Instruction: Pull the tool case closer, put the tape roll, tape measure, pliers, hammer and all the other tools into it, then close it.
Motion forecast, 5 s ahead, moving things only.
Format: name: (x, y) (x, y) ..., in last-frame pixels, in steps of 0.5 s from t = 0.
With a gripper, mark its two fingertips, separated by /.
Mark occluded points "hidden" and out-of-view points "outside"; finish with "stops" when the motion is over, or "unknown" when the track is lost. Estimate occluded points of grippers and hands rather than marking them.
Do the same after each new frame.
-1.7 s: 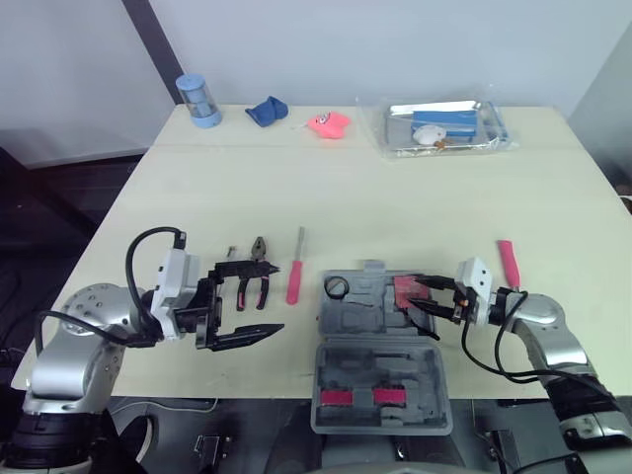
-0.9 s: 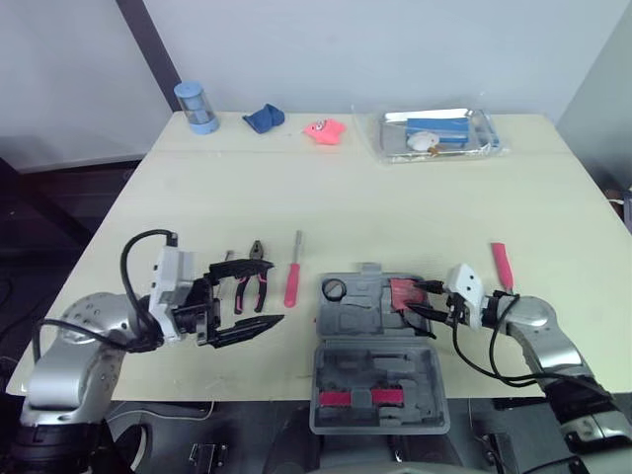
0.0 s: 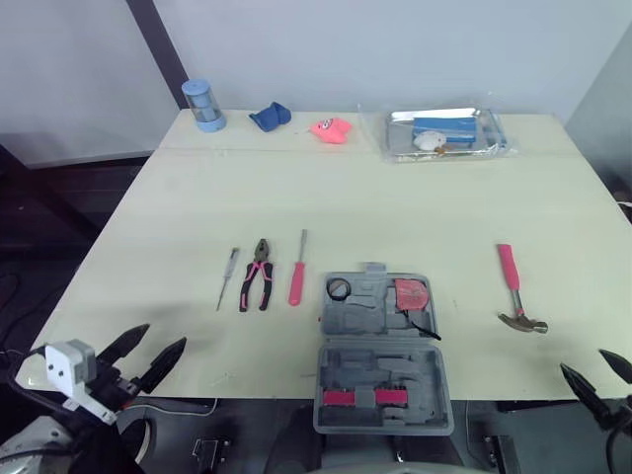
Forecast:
pink and black pliers: (257, 276) (257, 276) (257, 276) (257, 276) (257, 276) (257, 275) (258, 273) (292, 268) (345, 262) (372, 263) (378, 267)
left gripper: (149, 324)/(186, 338) (165, 312)/(202, 323) (203, 283)/(240, 291) (233, 267)/(271, 270) (244, 266)/(281, 266) (247, 266)/(276, 266) (250, 264)/(272, 264) (288, 258)/(305, 266) (348, 251)/(356, 272) (379, 251)/(385, 276) (385, 250)/(389, 280)
right gripper: (598, 350)/(560, 363) (575, 330)/(539, 353) (514, 289)/(490, 329) (469, 262)/(454, 313) (455, 251)/(443, 303) (448, 245)/(437, 298) (446, 242)/(436, 295) (430, 236)/(422, 287) (403, 228)/(399, 277) (396, 247)/(394, 278) (395, 257)/(394, 274)

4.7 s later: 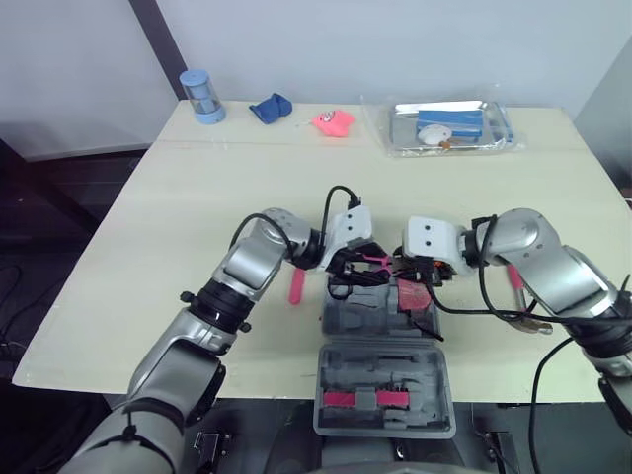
pink and black pliers: (376, 266) (379, 268) (382, 270) (386, 275) (382, 292) (374, 306) (364, 313) (362, 317) stops
left gripper: (385, 254)/(390, 279) (386, 248)/(389, 281) (386, 241)/(388, 283) (357, 246)/(355, 292) (302, 267)/(298, 317) (272, 280)/(267, 333) (263, 282)/(257, 337) (262, 281)/(256, 335) (267, 283)/(259, 338) stops
right gripper: (393, 254)/(392, 274) (397, 259)/(396, 274) (400, 264)/(400, 274) (405, 270)/(405, 278) (404, 287)/(404, 296) (395, 302)/(395, 311) (383, 309)/(384, 318) (381, 313)/(382, 322) (382, 313)/(383, 322) (380, 306)/(381, 326) (374, 287)/(372, 312)

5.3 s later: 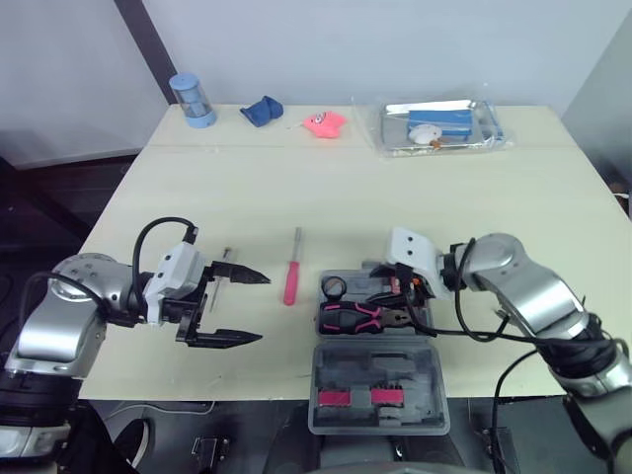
left gripper: (271, 281)/(263, 337) (273, 280)/(265, 335) (275, 280)/(269, 335) (279, 292)/(278, 342) (286, 308)/(289, 349) (304, 339)/(304, 349) (287, 343)/(287, 346) (234, 338)/(244, 348) (177, 330)/(202, 356) (256, 323)/(267, 348) (302, 345)/(302, 348)
right gripper: (369, 275)/(366, 300) (362, 301)/(362, 304) (365, 307)/(365, 311) (402, 312)/(402, 315) (433, 319)/(433, 322) (440, 339)/(440, 342) (461, 342)/(461, 345) (519, 347)/(508, 355) (589, 352)/(558, 374) (506, 336)/(488, 361) (448, 344)/(448, 347)

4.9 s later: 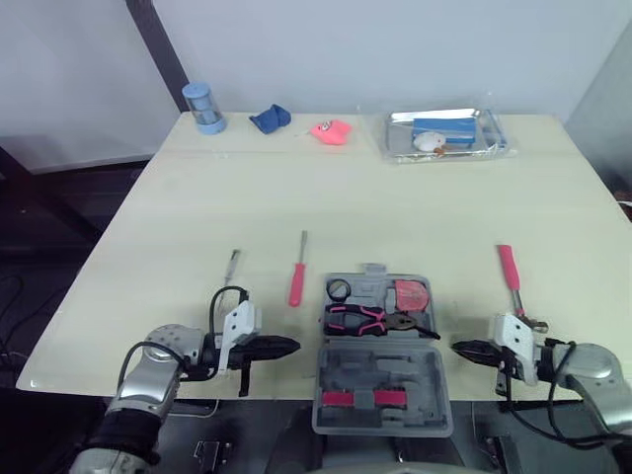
pink and black pliers: (368, 321) (368, 321) (368, 321) (368, 321) (370, 319) (371, 303) (370, 291) (370, 286) (369, 283) stops
grey tool case: (381, 354) (381, 354) (381, 354) (381, 354) (382, 352) (384, 333) (380, 320) (378, 315) (377, 310) stops
pink tape measure: (411, 293) (411, 293) (411, 293) (411, 293) (412, 293) (411, 278) (412, 271) (411, 266) (408, 262) (405, 260) (403, 259)
black tape roll: (339, 289) (339, 289) (339, 289) (339, 289) (340, 288) (341, 275) (344, 262) (344, 257) (341, 255) stops
left gripper: (300, 345)/(300, 348) (307, 348)/(307, 351) (314, 345)/(314, 348) (326, 341)/(326, 343) (330, 337)/(330, 340) (332, 321)/(332, 324) (332, 304)/(332, 307) (331, 298)/(331, 301) stops
right gripper: (451, 345)/(451, 348) (436, 340)/(436, 343) (431, 343)/(431, 346) (429, 342)/(429, 345) (429, 340)/(429, 343) (429, 322)/(429, 324) (425, 312)/(425, 315) (423, 308)/(423, 311) (421, 303)/(421, 306) (419, 299)/(419, 302) (418, 298)/(418, 300)

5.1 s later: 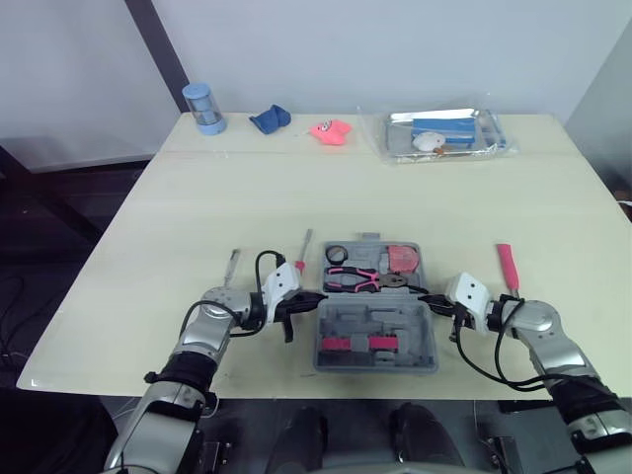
thin clear tester screwdriver: (229, 277) (229, 277) (229, 277) (229, 277) (229, 277) (229, 277) (229, 277) (229, 277) (231, 276) (233, 275) (242, 298)
left gripper: (328, 295)/(328, 298) (326, 296)/(326, 299) (323, 297)/(323, 300) (304, 291)/(306, 296) (235, 272)/(251, 285) (153, 321)/(189, 332) (160, 304)/(197, 312) (188, 283)/(225, 285) (211, 275)/(239, 273) (226, 271)/(239, 270) (239, 295)/(248, 294)
right gripper: (418, 297)/(418, 300) (416, 300)/(416, 303) (419, 301)/(419, 304) (452, 298)/(452, 301) (526, 300)/(518, 306) (613, 334)/(575, 348) (578, 306)/(545, 331) (516, 282)/(499, 326) (489, 279)/(480, 332) (486, 283)/(478, 338) (485, 291)/(481, 348)

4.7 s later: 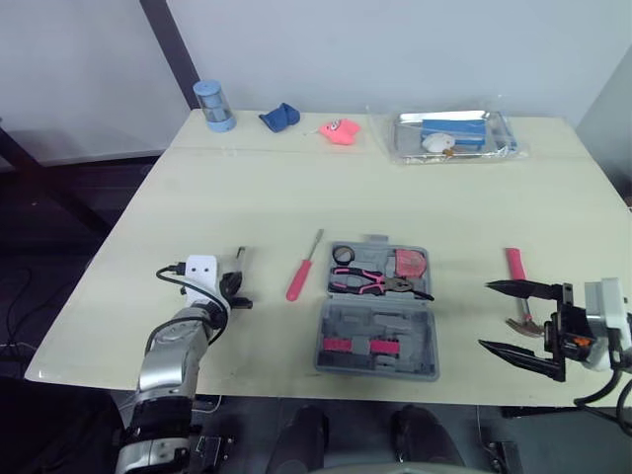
thin clear tester screwdriver: (235, 276) (246, 313) (254, 319) (258, 321) (260, 323) (259, 323) (257, 323) (256, 322) (260, 323) (240, 345) (236, 344)
left gripper: (232, 273)/(240, 272) (244, 310)/(253, 309) (250, 315)/(261, 314) (244, 296)/(266, 310) (240, 284)/(270, 306) (240, 295)/(270, 306) (240, 305)/(269, 306) (244, 313)/(269, 309) (253, 313)/(265, 312) (234, 336)/(240, 333) (231, 344)/(235, 339)
right gripper: (485, 285)/(478, 341) (486, 295)/(484, 354) (484, 296)/(482, 355) (479, 297)/(479, 357) (476, 297)/(476, 357) (474, 293)/(473, 352) (472, 289)/(470, 347) (470, 291)/(470, 351) (469, 300)/(473, 363) (467, 305)/(472, 369) (464, 305)/(469, 369)

